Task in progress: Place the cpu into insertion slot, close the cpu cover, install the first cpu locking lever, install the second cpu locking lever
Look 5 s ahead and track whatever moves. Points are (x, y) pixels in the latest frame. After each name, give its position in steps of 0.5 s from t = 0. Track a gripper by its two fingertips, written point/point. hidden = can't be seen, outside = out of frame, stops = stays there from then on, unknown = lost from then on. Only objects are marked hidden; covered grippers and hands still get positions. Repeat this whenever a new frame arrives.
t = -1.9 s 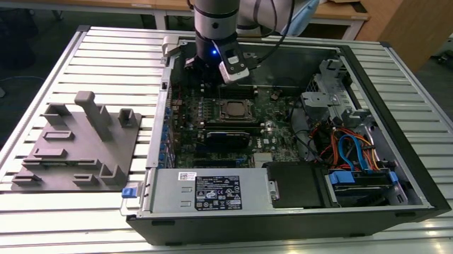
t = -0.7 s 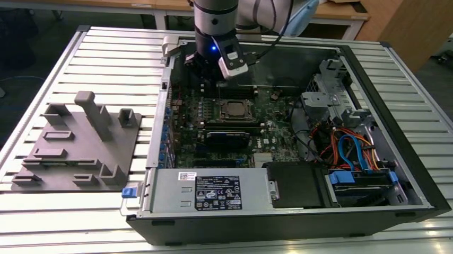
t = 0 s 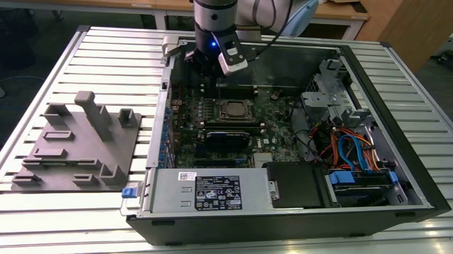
metal cpu locking lever: (219, 92) (219, 92) (220, 92) (220, 92) (221, 92) (222, 92) (232, 94) stops
gripper: (213, 91)/(213, 91) (214, 90)/(214, 90) (217, 90)/(216, 90) (217, 89)/(217, 89) (218, 90)/(218, 90) (219, 90)/(219, 90) (222, 90)/(222, 90) (223, 90)/(223, 90) (224, 91)/(224, 91) stops

